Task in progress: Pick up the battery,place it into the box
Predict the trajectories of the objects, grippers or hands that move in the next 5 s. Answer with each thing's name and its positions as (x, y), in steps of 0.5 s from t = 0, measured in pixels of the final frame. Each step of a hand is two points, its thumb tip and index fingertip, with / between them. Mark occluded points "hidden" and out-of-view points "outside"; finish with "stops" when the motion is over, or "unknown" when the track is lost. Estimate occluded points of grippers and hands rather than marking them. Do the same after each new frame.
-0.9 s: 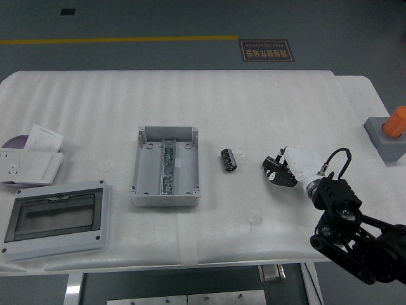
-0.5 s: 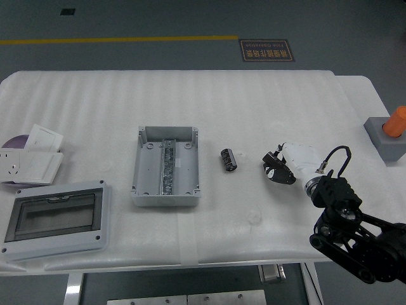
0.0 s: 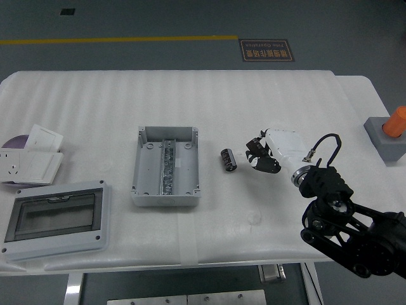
dark brown cylindrical battery: (259, 150) (197, 139) (169, 156) (179, 170) (185, 180) stops
black cylindrical battery: (228, 159) (228, 159) (228, 159) (228, 159) (228, 159) (229, 159) (229, 159) (230, 159) (230, 159) (229, 162) (217, 146)
right robot hand: (247, 152)/(259, 139) (185, 144)/(194, 128) (157, 161)/(158, 145) (166, 165)/(160, 154) (185, 153)/(179, 129) (221, 169)/(221, 138) (224, 173)/(223, 137) (225, 176)/(221, 139) (229, 174)/(224, 147) (230, 174)/(224, 151) (216, 159)/(215, 134)

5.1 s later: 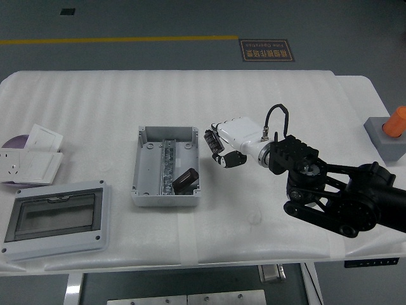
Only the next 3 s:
black cylindrical battery: (214, 142) (173, 137) (164, 161) (147, 159) (154, 159) (148, 159) (148, 159)
right robot hand: (213, 155)/(213, 130) (171, 152)/(170, 123) (169, 169)/(164, 133) (199, 148)/(204, 109) (260, 122)/(278, 88) (296, 112)/(320, 83) (310, 108)/(336, 80)

